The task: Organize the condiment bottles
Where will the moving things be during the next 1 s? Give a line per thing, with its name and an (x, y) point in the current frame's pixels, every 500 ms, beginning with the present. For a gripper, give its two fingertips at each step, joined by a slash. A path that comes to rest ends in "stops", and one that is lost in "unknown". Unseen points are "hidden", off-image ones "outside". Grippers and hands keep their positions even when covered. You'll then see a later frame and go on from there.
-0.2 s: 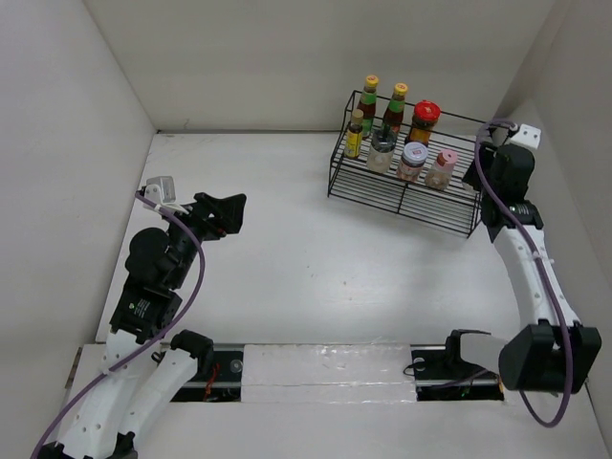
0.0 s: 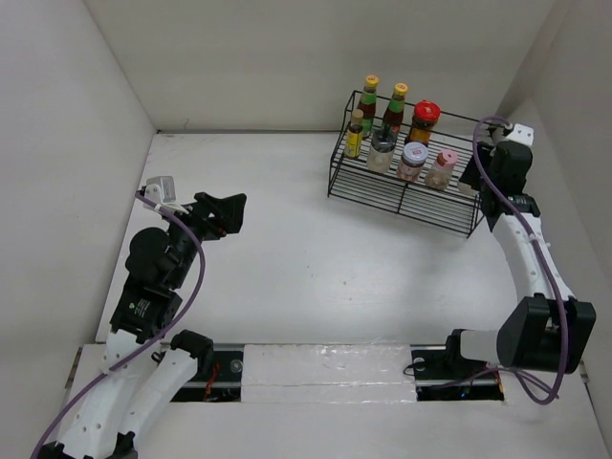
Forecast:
robot's right gripper: (470, 168)/(491, 175) (470, 158)/(504, 170) (381, 166)/(411, 152)

